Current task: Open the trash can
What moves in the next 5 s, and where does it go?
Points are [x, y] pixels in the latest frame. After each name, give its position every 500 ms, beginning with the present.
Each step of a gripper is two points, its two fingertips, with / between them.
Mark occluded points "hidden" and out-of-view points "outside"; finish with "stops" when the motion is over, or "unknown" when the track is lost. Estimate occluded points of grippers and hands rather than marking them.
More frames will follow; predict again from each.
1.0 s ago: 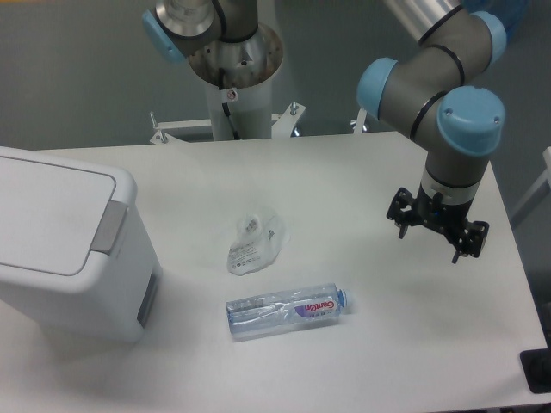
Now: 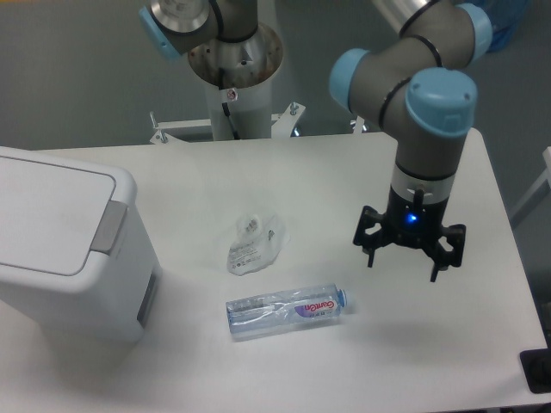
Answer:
gripper: [433, 279]/[375, 267] [377, 283]/[315, 269] [297, 272]/[232, 243] [214, 246]/[152, 216] [174, 250]/[113, 219] [176, 259]/[117, 228] [171, 263]/[113, 233] [168, 264]/[110, 235] [169, 264]/[111, 235] [168, 265]/[110, 236] [231, 263]/[166, 234]

